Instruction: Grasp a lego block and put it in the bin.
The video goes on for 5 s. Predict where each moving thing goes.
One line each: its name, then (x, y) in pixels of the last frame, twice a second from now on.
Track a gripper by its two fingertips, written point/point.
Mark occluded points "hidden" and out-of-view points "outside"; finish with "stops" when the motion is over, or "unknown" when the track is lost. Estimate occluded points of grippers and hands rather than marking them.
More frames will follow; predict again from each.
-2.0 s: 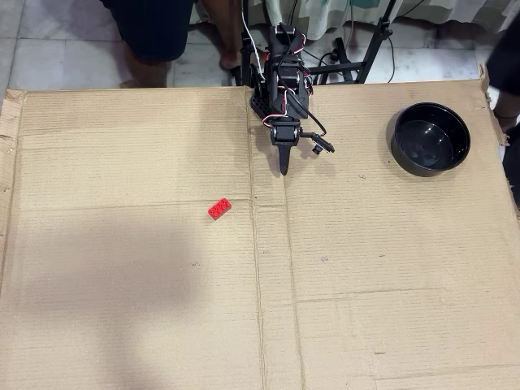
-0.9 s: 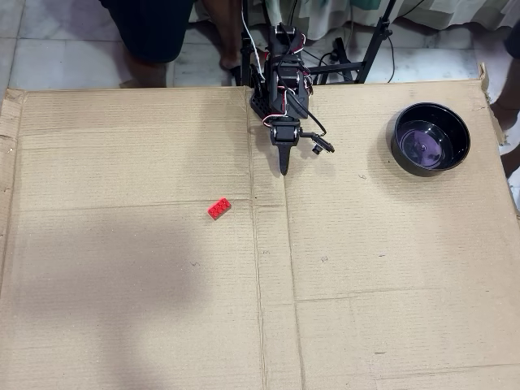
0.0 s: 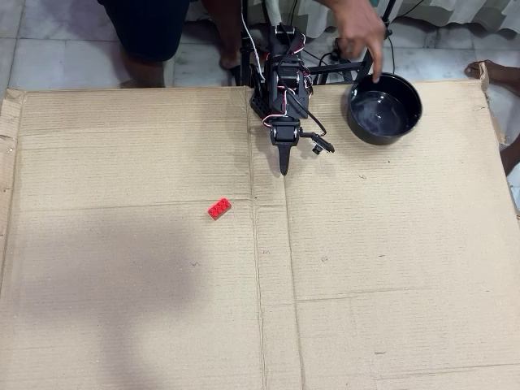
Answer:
red lego block: (219, 209) (219, 209) (219, 209) (219, 209) (219, 209) (219, 209) (219, 209) (224, 211) (235, 215) (246, 219) (266, 212)
gripper: (283, 176)/(283, 176) (283, 175)/(283, 176) (282, 175)/(282, 176) (281, 175)/(280, 175) (285, 170)/(244, 171) (266, 198)/(229, 183) (239, 224)/(209, 201) (235, 224)/(207, 200) (230, 222)/(221, 213) (229, 221)/(223, 215) (280, 231)/(271, 228)

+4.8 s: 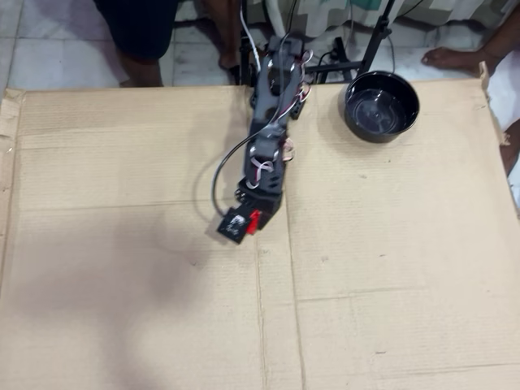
red lego block: (253, 222) (286, 197) (318, 173) (371, 131) (385, 96) (384, 72) (379, 74) (373, 83) (367, 91) stops
gripper: (260, 231)/(252, 227) (290, 217)/(280, 214) (328, 177)/(317, 177) (380, 138)/(370, 142) (393, 95)/(386, 102) (386, 70)/(383, 78) (405, 49)/(403, 60) (407, 54)/(402, 75) (384, 124)/(366, 139) (320, 168)/(297, 169) (295, 180)/(274, 177)

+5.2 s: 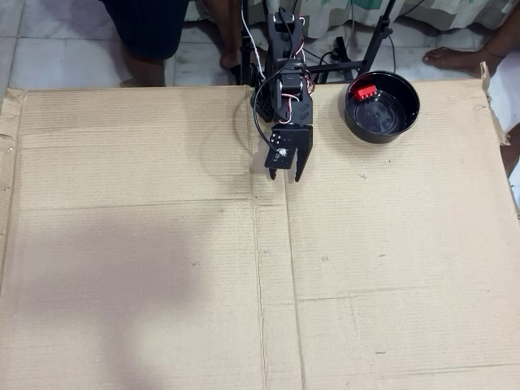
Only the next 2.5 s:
gripper: (295, 184)/(274, 182) (299, 177)/(296, 178) stops

